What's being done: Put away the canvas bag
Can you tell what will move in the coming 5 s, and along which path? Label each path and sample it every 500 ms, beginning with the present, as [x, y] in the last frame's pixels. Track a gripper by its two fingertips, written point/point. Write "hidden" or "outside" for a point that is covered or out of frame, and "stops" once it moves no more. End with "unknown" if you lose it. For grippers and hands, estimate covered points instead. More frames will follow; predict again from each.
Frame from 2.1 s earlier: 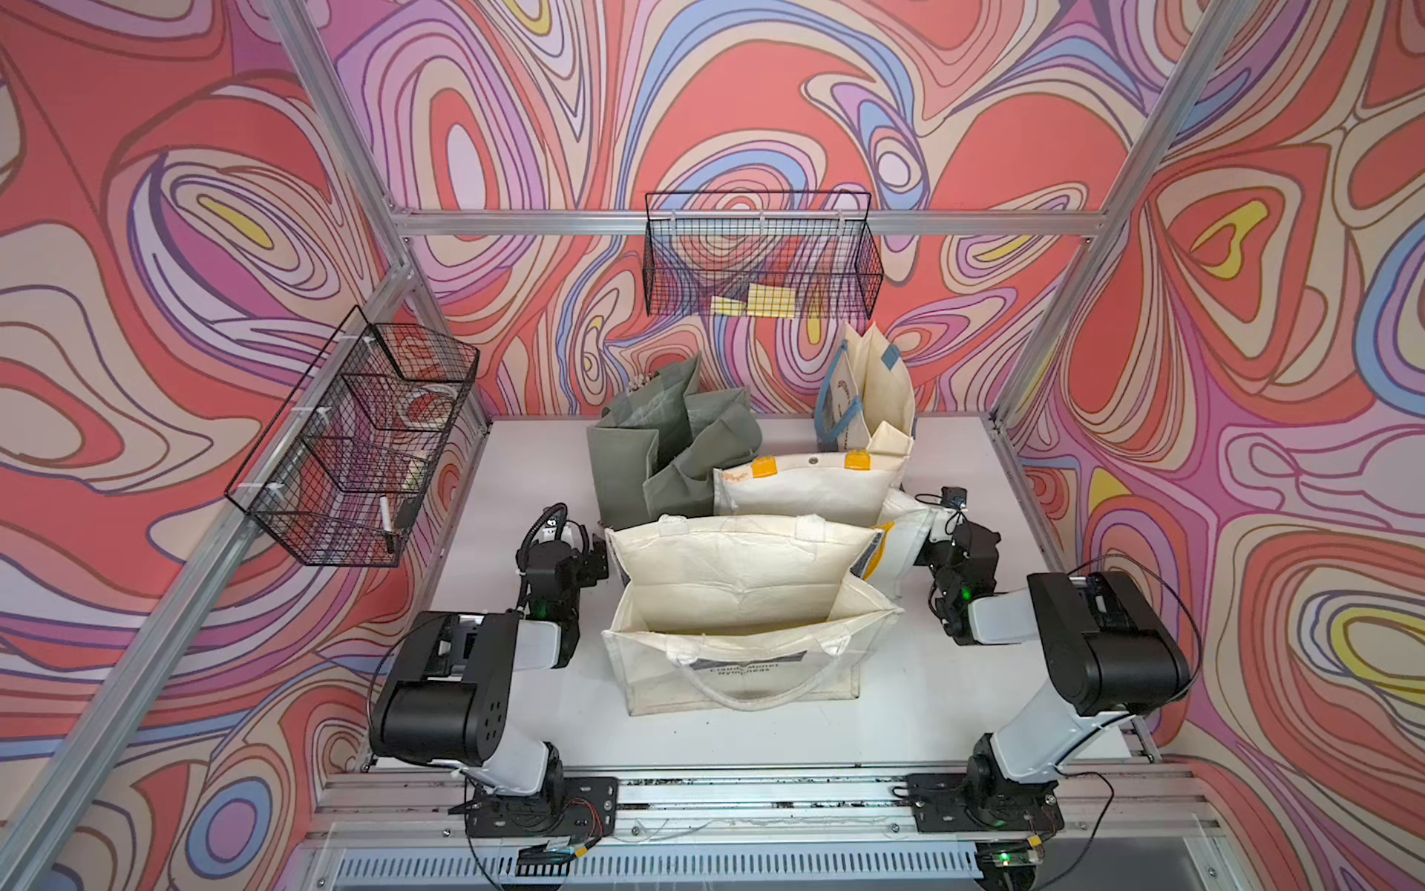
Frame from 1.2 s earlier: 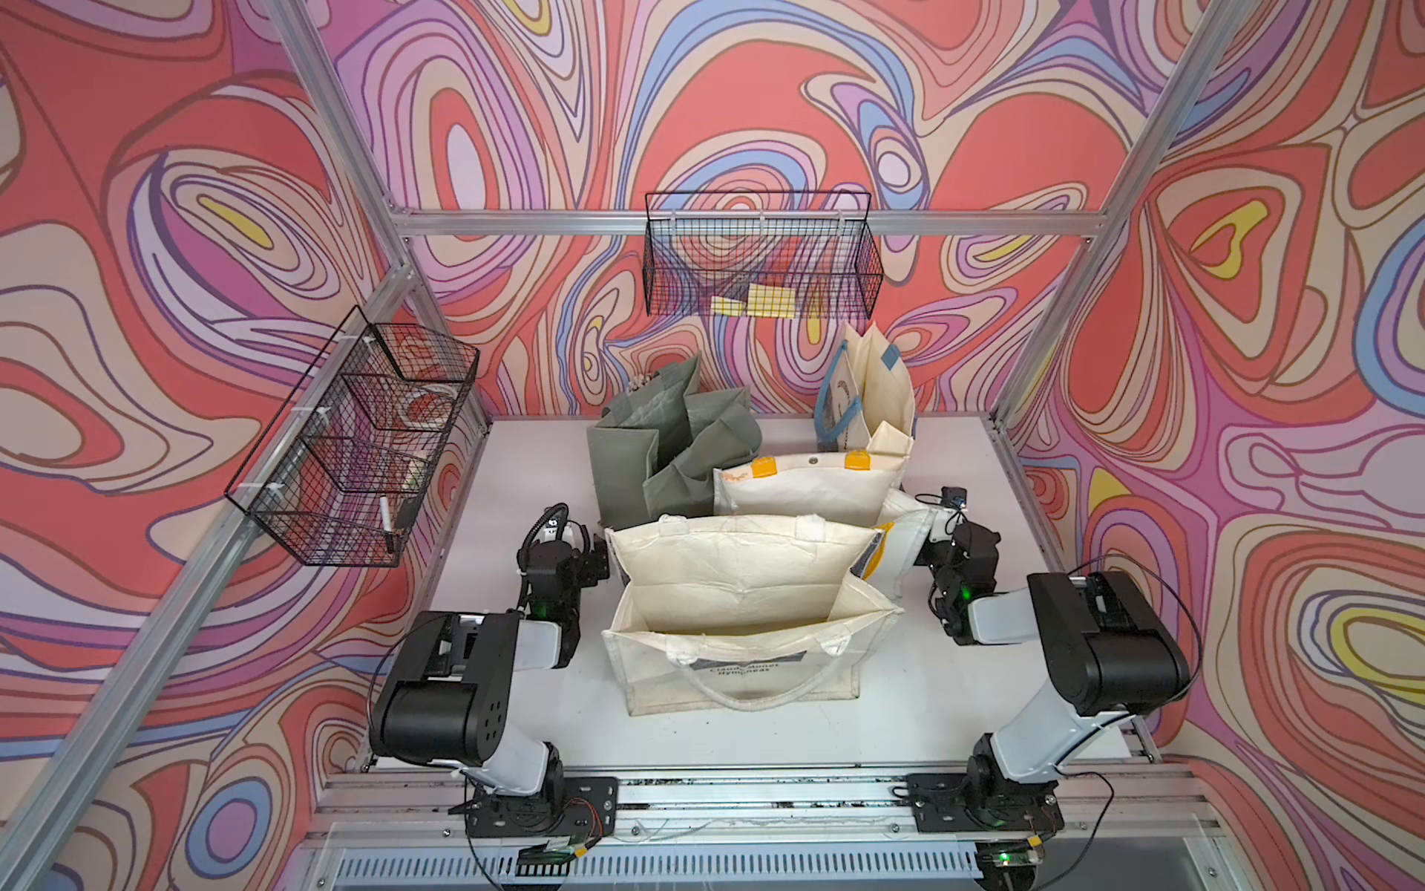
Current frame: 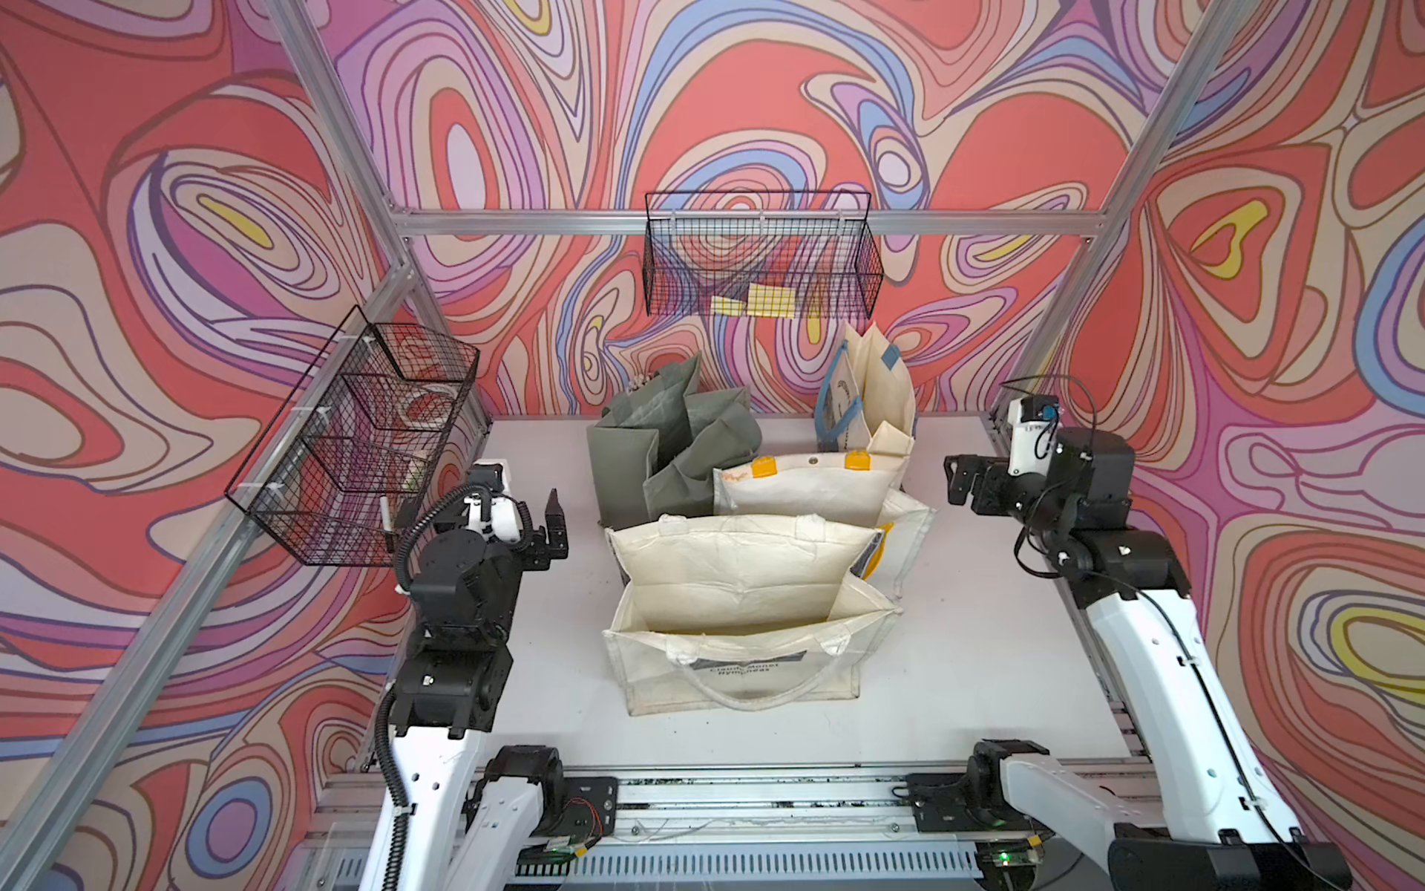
robot's left gripper: [479, 493]/[553, 493] [585, 477]/[637, 501] [728, 496]/[763, 546] [761, 502]/[793, 550] [770, 513]/[797, 554] [770, 528]/[792, 560] [770, 503]/[799, 545] [771, 500]/[799, 539] [783, 545]/[784, 546] [771, 538]/[772, 540] [752, 529]/[754, 530]
robot's right gripper: [947, 461]/[1011, 465] [915, 488]/[960, 491] [914, 527]/[953, 531] [915, 571]/[953, 570] [879, 584]/[917, 563] [882, 575]/[920, 540] [883, 590]/[915, 546] [883, 600]/[907, 547] [884, 607]/[898, 550] [873, 617]/[874, 576] [857, 640]/[851, 594]

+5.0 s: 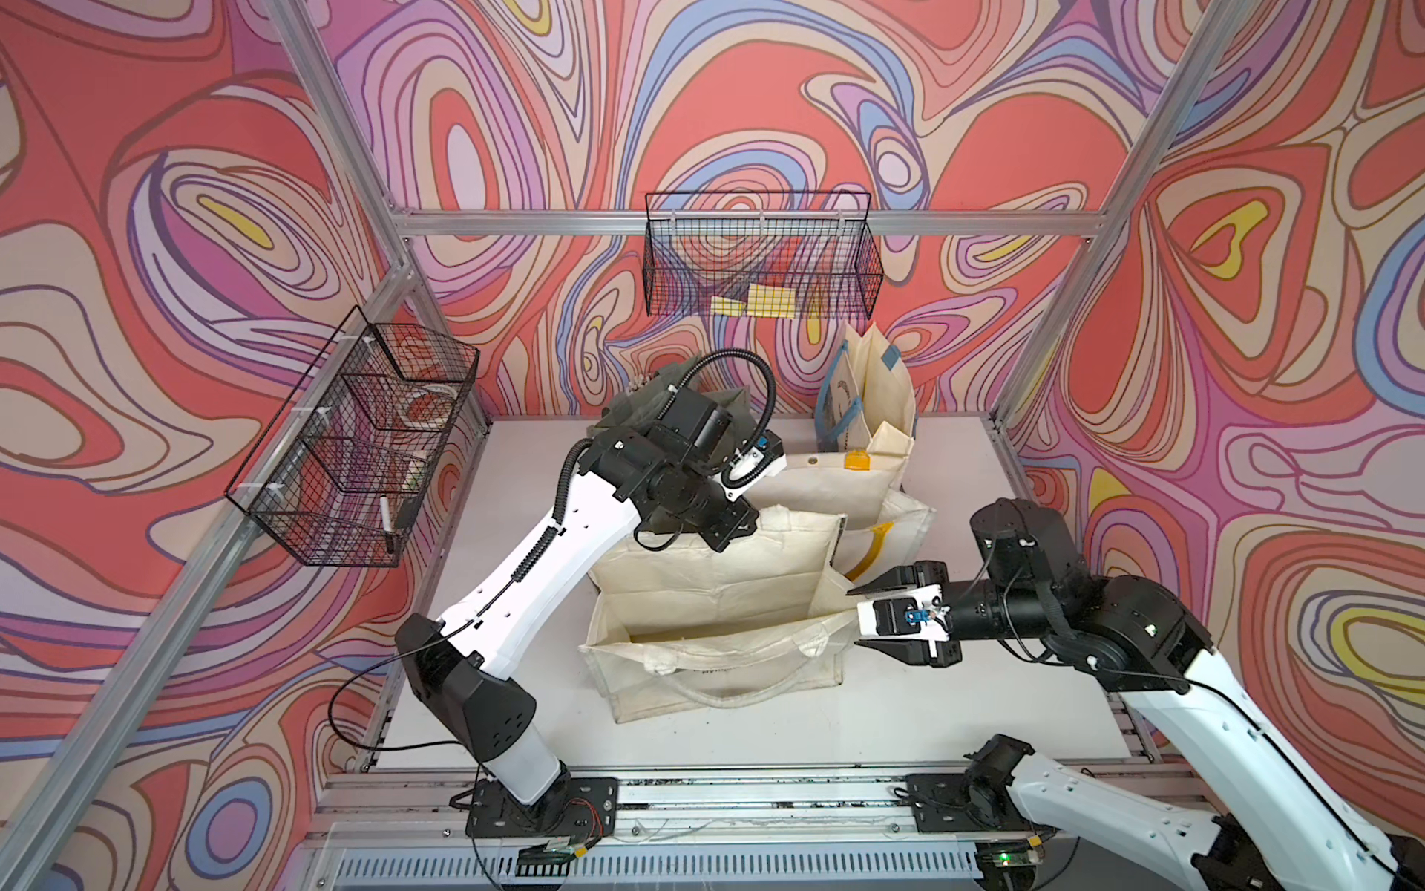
cream canvas tote bag with dark print: [719, 613] [719, 615] [720, 621] [721, 625] [721, 628] [721, 628] [720, 629] [717, 644] stops
robot's left gripper: [752, 529]/[754, 530] [754, 533]/[761, 541] [746, 551]/[761, 572] [741, 570]/[758, 598] [742, 586]/[759, 622] [746, 589]/[752, 602] [739, 582]/[740, 585] [728, 601]/[729, 604] stops
robot's right gripper: [857, 640]/[851, 594] [821, 653]/[811, 610] [803, 621]/[803, 590] [784, 607]/[788, 584] [789, 584]/[790, 580] [790, 587]/[794, 577] [850, 624]/[887, 553] [848, 638]/[883, 570] [826, 618]/[859, 553] [803, 605]/[820, 545] [809, 597]/[814, 574]

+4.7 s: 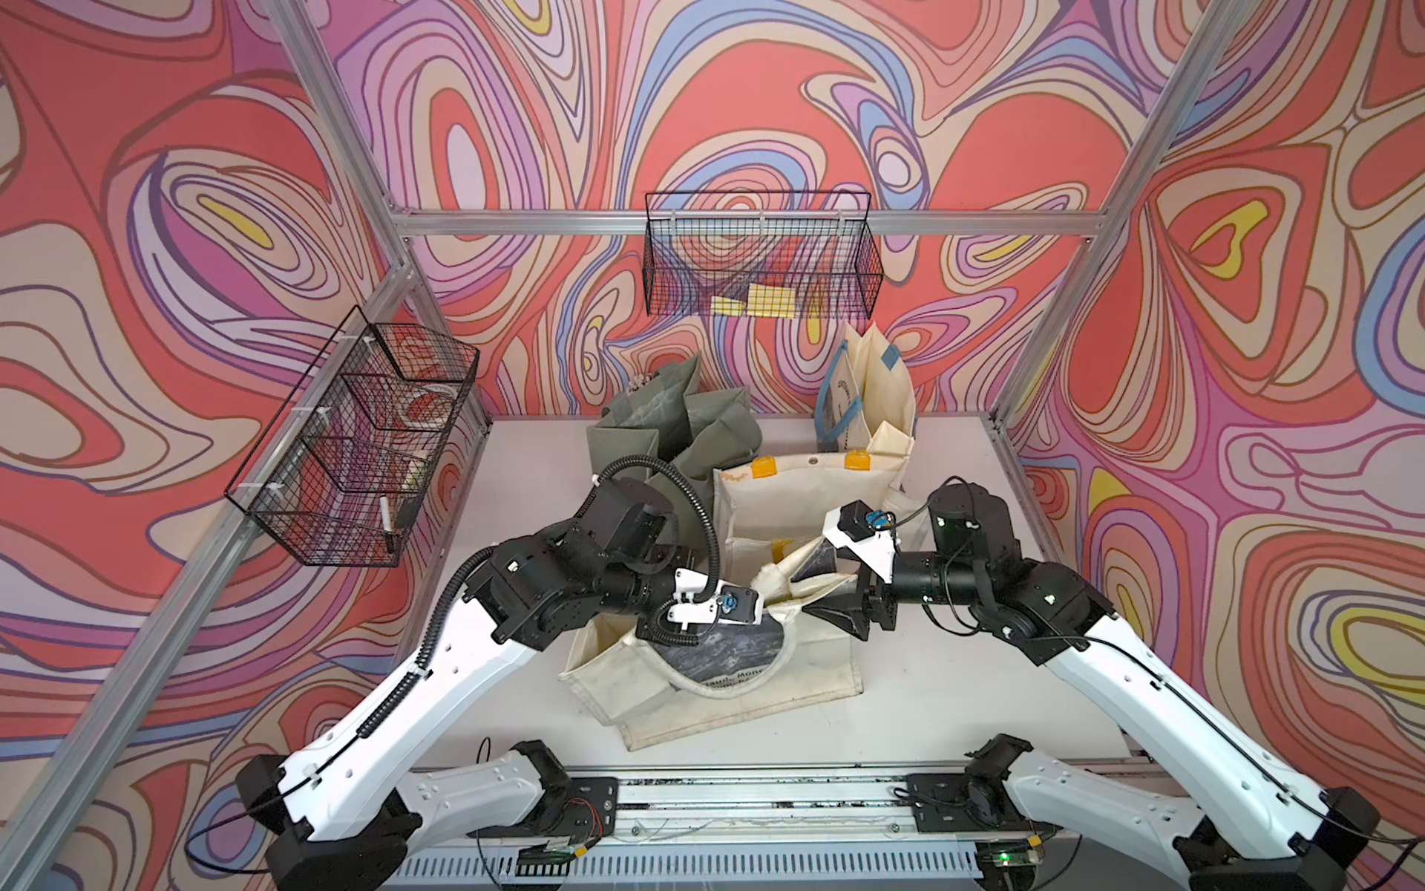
cream canvas tote bag with dark print: [715, 646] [712, 635] [712, 625] [717, 620] [724, 620] [726, 617] [715, 619] [709, 600] [708, 580] [723, 576] [753, 588]
robot's left gripper: [730, 604]/[729, 607] [724, 590]/[724, 597] [756, 537]/[763, 595] [783, 518]/[807, 595] [790, 514]/[808, 563] [798, 549]/[800, 555] [760, 536]/[762, 543] [747, 515]/[749, 521] [733, 489]/[735, 495] [696, 458]/[726, 518] [753, 475]/[769, 553]
robot's right gripper: [802, 605]/[815, 550] [812, 583]/[813, 580] [807, 569]/[809, 565] [803, 559]/[804, 556] [808, 567]/[810, 562] [806, 573]/[810, 556] [797, 612]/[803, 586] [799, 607]/[801, 601] [806, 613]/[808, 607] [826, 580]/[828, 577] [845, 580]/[847, 577]

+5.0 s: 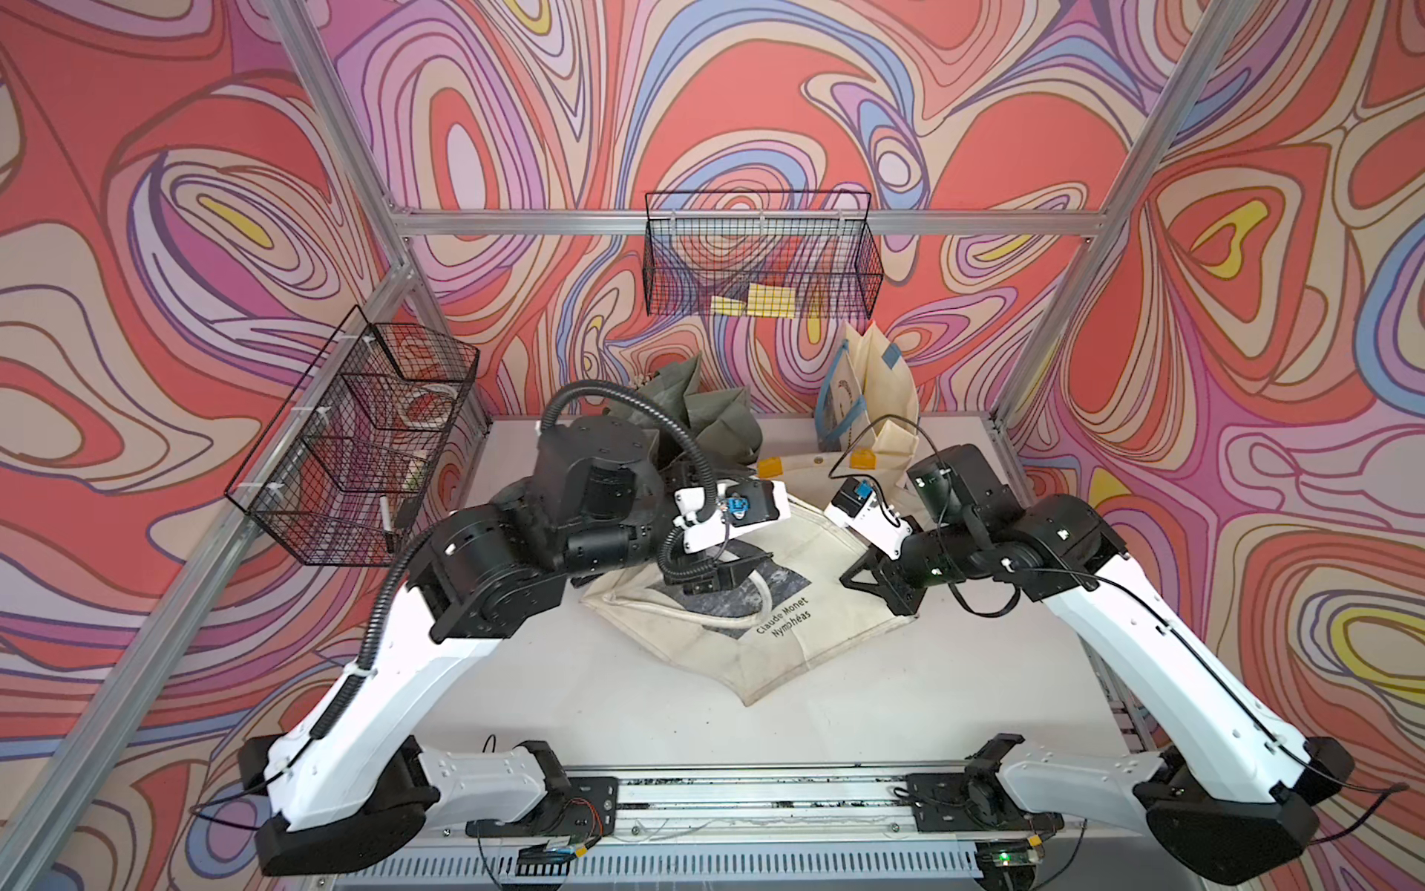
cream canvas tote bag with dark print: [753, 588] [762, 590] [749, 593] [726, 600] [711, 601] stops
robot's left gripper: [753, 475]/[769, 553] [795, 459]/[803, 532] [773, 473]/[781, 541] [710, 491]/[727, 561] [722, 530]/[723, 532] [701, 531]/[702, 536] [705, 492]/[719, 534] [760, 486]/[773, 541] [770, 526]/[771, 530] [761, 528]/[762, 532] [755, 520]/[756, 525]
robot's right gripper: [845, 580]/[847, 577] [858, 574]/[860, 571] [834, 579]/[836, 575] [809, 578]/[810, 575] [801, 579]/[803, 575] [810, 601]/[824, 565] [799, 556]/[801, 552] [804, 553]/[805, 549] [806, 575]/[816, 543] [806, 577]/[823, 539] [814, 566]/[815, 563]

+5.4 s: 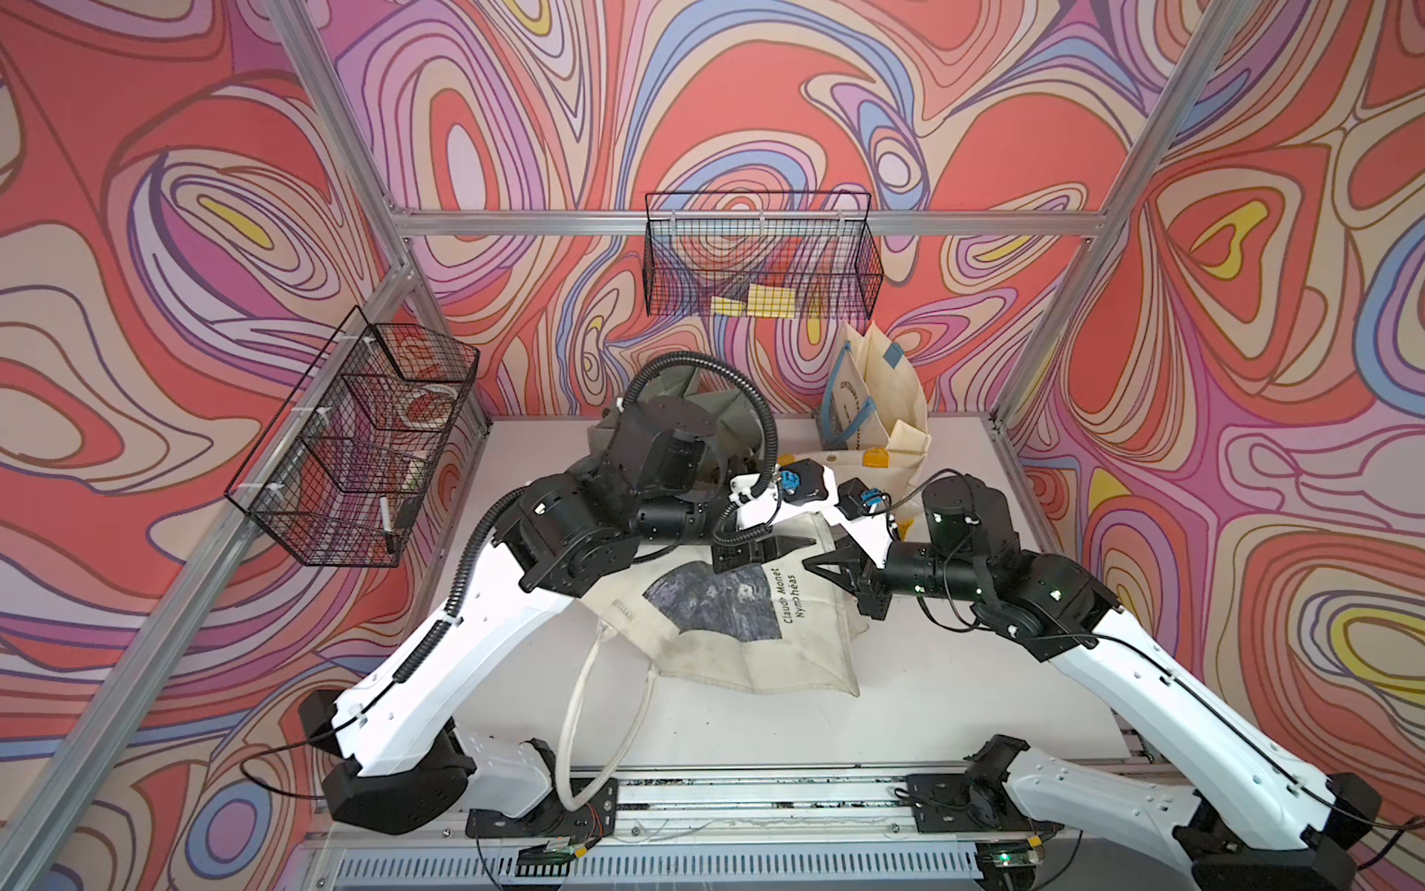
cream canvas tote bag with dark print: [721, 601] [726, 598] [732, 595] [736, 593] [735, 588] [714, 566] [704, 554] [736, 563] [750, 576] [756, 586] [754, 589]
robot's left gripper: [804, 496]/[811, 541] [797, 478]/[809, 525] [798, 468]/[814, 531] [812, 501]/[813, 508] [789, 485]/[791, 492] [752, 447]/[754, 453] [716, 439]/[720, 446] [655, 431]/[700, 516] [768, 465]/[784, 553] [797, 494]/[801, 517] [775, 529]/[775, 534]
robot's right gripper: [806, 561]/[807, 559] [812, 565]/[814, 562] [816, 569]/[817, 565] [816, 569]/[823, 551] [815, 599]/[826, 575] [819, 615]/[831, 595] [819, 598]/[820, 596] [858, 567]/[860, 565] [872, 582]/[873, 579] [871, 573]/[872, 571] [861, 602]/[875, 573]

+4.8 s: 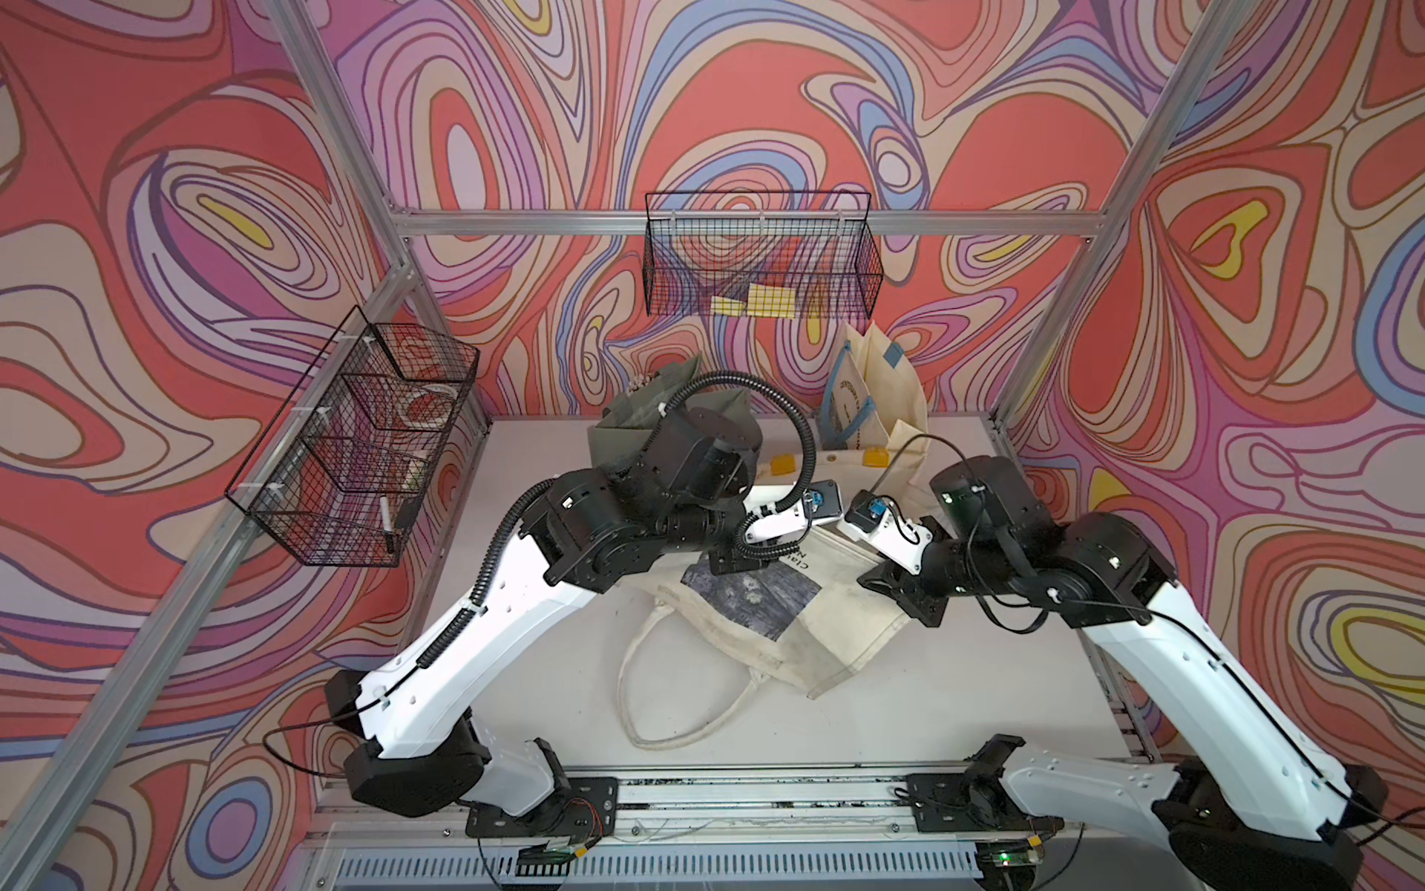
cream canvas tote bag with dark print: [757, 590] [750, 586] [747, 587] [752, 593] [747, 587] [735, 578] [730, 575] [726, 577] [735, 591] [746, 595] [747, 590]
robot's left gripper: [789, 517]/[790, 522] [748, 520]/[749, 524] [755, 490]/[764, 522] [802, 488]/[812, 534] [794, 515]/[795, 519] [767, 503]/[769, 508] [765, 503]/[767, 508] [760, 508]/[761, 513] [764, 511]/[765, 516] [769, 517]/[770, 522] [772, 520]/[773, 525]
robot's right gripper: [862, 582]/[867, 571] [845, 591]/[861, 559] [844, 550]/[846, 545] [844, 555]/[845, 551] [857, 556]/[872, 526] [877, 579]/[899, 545] [814, 598]/[829, 563] [803, 587]/[820, 547] [855, 585]/[885, 520] [839, 571]/[875, 511] [832, 563]/[848, 527]

